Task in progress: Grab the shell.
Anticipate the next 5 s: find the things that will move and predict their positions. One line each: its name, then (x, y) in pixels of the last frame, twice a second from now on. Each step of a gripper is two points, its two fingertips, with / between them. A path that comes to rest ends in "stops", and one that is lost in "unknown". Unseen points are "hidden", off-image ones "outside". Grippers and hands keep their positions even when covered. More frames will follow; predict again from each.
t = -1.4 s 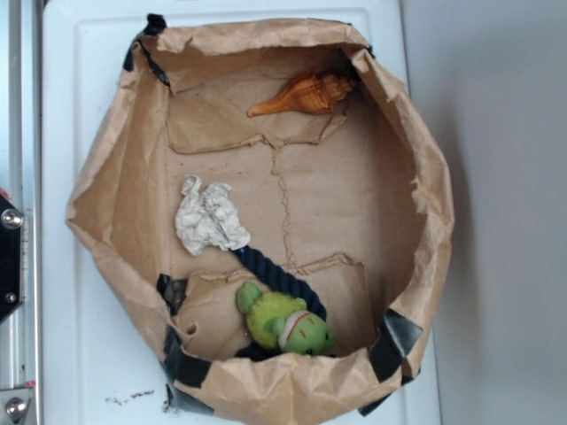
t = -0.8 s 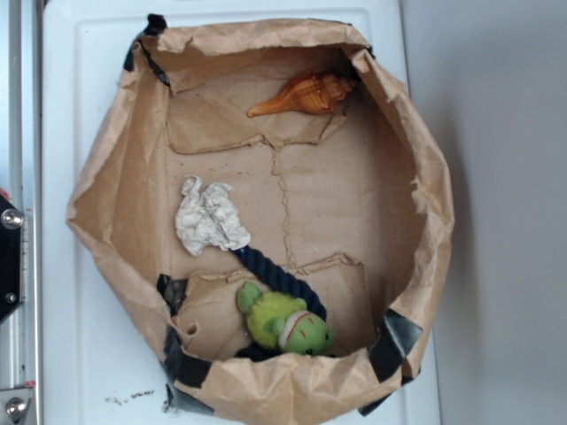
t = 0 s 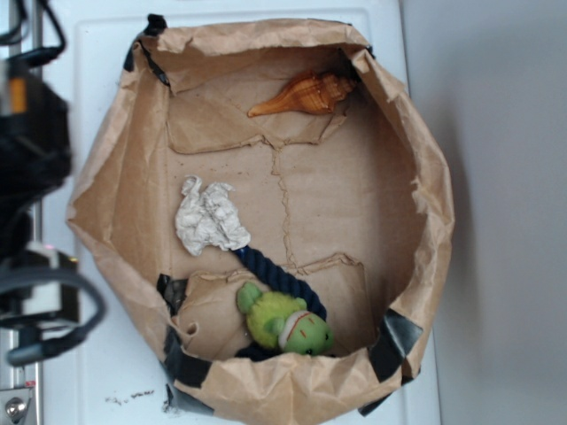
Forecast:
black robot gripper: (60, 270)/(49, 102) (154, 263)/(145, 106) (172, 292)/(164, 128) (231, 294)/(223, 136) (283, 274)/(275, 133) (314, 259)/(305, 131) (328, 240)/(307, 115) (339, 220)/(308, 99) (345, 214)/(315, 99) (351, 211)/(322, 99) (337, 190)/(315, 74)

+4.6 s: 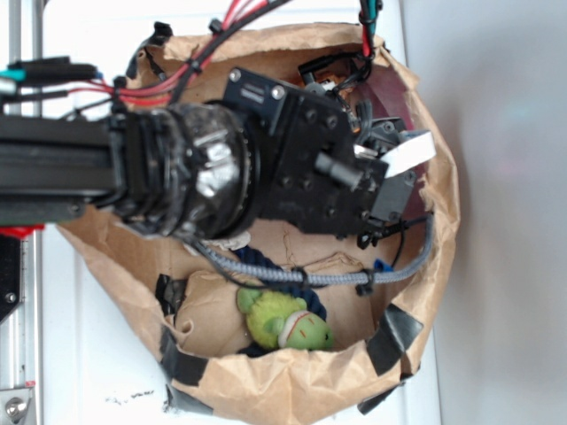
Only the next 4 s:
orange-brown spiral shell: (307, 95) (307, 95) (307, 95) (307, 95) hidden hidden hidden hidden (230, 115)
black robot gripper: (353, 211)/(323, 99) (334, 185)/(313, 68) (315, 159)/(303, 37) (329, 155)/(307, 42) (342, 149)/(310, 55) (340, 139)/(313, 66) (334, 135)/(310, 76) (294, 141)/(271, 83) (236, 142)/(216, 89)

